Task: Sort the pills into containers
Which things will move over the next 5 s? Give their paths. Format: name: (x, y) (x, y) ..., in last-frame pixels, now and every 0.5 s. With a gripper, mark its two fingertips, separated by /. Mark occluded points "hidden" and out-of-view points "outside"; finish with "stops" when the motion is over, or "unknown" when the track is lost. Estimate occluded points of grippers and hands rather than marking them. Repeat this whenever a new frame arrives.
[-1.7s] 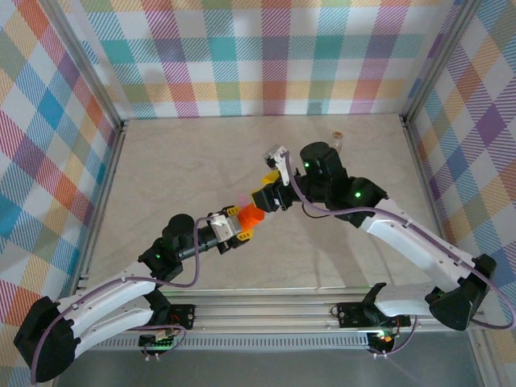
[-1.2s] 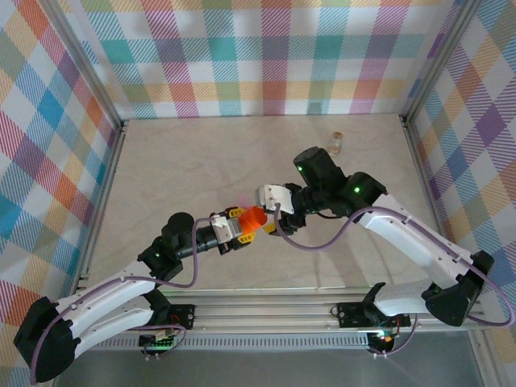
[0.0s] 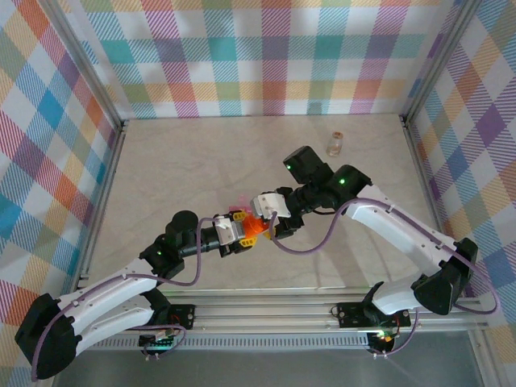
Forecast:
robot's right gripper: (265, 234)/(258, 213) (265, 236)/(258, 214) (263, 233)/(258, 217) (253, 231)/(256, 221) (258, 208)/(262, 207) (256, 218)/(264, 198) (256, 233)/(252, 203) (259, 235)/(253, 210) (257, 229)/(254, 215) (247, 226)/(251, 218) (253, 203)/(259, 203)

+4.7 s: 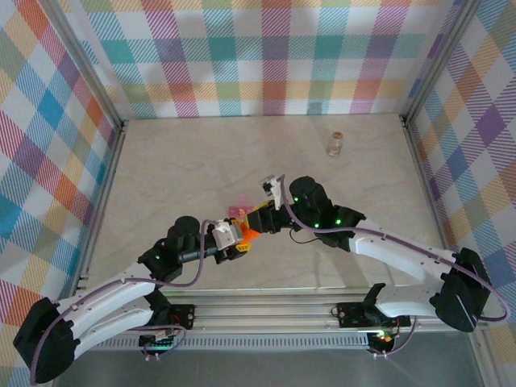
orange pill bottle: (249, 228) (248, 220) (249, 221) (249, 217) (249, 216) (249, 215) (247, 212) (245, 207) (247, 205) (259, 196) (288, 168)
robot's left gripper: (244, 226)/(250, 242) (246, 216)/(252, 233) (249, 214)/(256, 232) (253, 213)/(259, 230) (254, 214)/(259, 231) (250, 212)/(257, 227) (245, 204)/(254, 220) (247, 204)/(255, 220) (247, 205)/(255, 220) (238, 195)/(256, 224) (196, 194)/(225, 210)
robot's right gripper: (245, 217)/(252, 213) (251, 203)/(264, 196) (257, 237)/(259, 206) (253, 233)/(250, 204) (251, 225)/(249, 213) (247, 211)/(250, 203) (253, 220)/(263, 203) (244, 220)/(254, 203) (240, 210)/(245, 199) (246, 201)/(254, 191) (289, 161)/(301, 156)

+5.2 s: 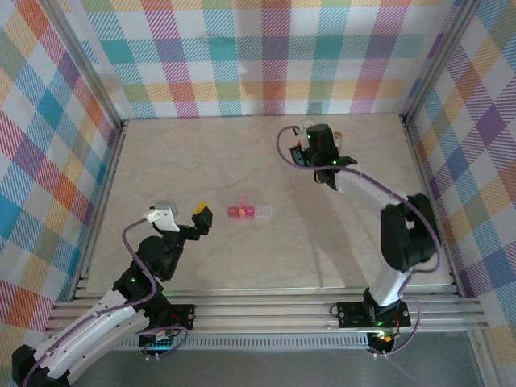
pink and clear pill organizer: (250, 212) (250, 212) (250, 212) (250, 212) (250, 212) (250, 212) (250, 212) (252, 212) (257, 211) stops
robot's left gripper: (174, 201)/(204, 201) (168, 209)/(196, 203) (171, 210)/(199, 204) (172, 211)/(200, 205) (183, 207)/(210, 201) (206, 214)/(220, 209) (220, 215)/(228, 212) (225, 212)/(231, 210) (231, 215)/(237, 212) (244, 218)/(250, 216) (232, 200)/(239, 198)
robot's right gripper: (295, 149)/(306, 145) (292, 140)/(303, 137) (297, 140)/(307, 138) (290, 143)/(308, 138) (299, 143)/(316, 141) (273, 192)/(286, 191) (272, 204)/(283, 204) (268, 208)/(276, 208) (266, 212)/(274, 213) (275, 205)/(283, 205) (273, 206)/(281, 205)

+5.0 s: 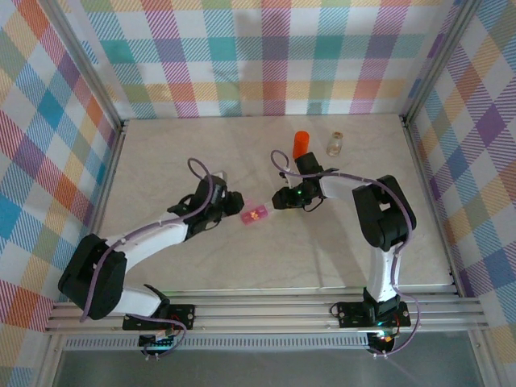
robot's left gripper: (232, 201)/(239, 199) (232, 197)/(238, 195) (237, 203)/(241, 201) (245, 203)/(249, 202) (240, 201)/(253, 197) (243, 208)/(252, 204) (257, 213)/(265, 211) (259, 219)/(266, 217) (255, 219)/(263, 218) (246, 211)/(254, 211) (247, 218)/(256, 218)

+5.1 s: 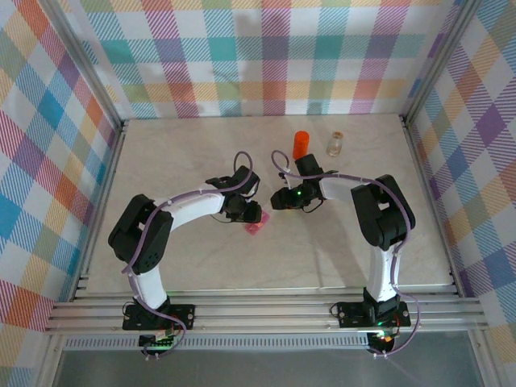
pink and clear pill organizer: (262, 217) (262, 217) (263, 217) (263, 216) (263, 216) (263, 215) (264, 214) (268, 210) (278, 199) (275, 193) (270, 192)
robot's left gripper: (247, 218)/(256, 219) (248, 220)/(258, 221) (248, 219)/(259, 220) (253, 221)/(261, 222) (240, 205)/(251, 205) (236, 231)/(247, 228) (246, 228)/(254, 225) (250, 223)/(257, 220) (258, 202)/(266, 199) (258, 189)/(266, 186) (237, 174)/(250, 170)
robot's right gripper: (272, 207)/(279, 206) (271, 207)/(279, 206) (271, 207)/(279, 206) (272, 206)/(280, 206) (272, 206)/(280, 205) (276, 207)/(285, 206) (273, 201)/(282, 199) (272, 201)/(281, 199) (286, 194)/(296, 194) (288, 194)/(298, 195) (283, 187)/(295, 188)

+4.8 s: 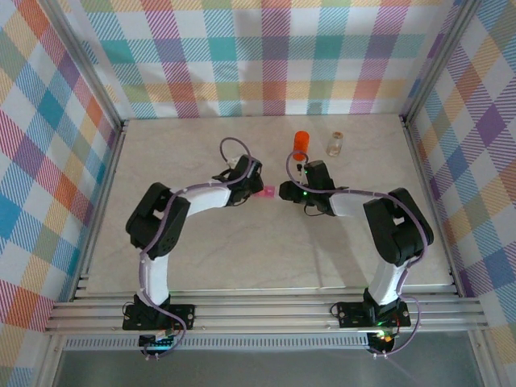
robot's left gripper: (248, 185)/(257, 181) (203, 171)/(223, 167) (153, 222)/(181, 212) (144, 229)/(167, 213) (146, 231)/(168, 214) (145, 232)/(168, 215) (141, 229)/(167, 212) (132, 223)/(158, 205) (134, 223)/(161, 209) (148, 205)/(176, 198) (166, 193)/(193, 192)
robot's right gripper: (281, 190)/(293, 192) (298, 179)/(315, 178) (343, 207)/(372, 207) (345, 191)/(373, 194) (342, 186)/(370, 187) (339, 188)/(367, 187) stops

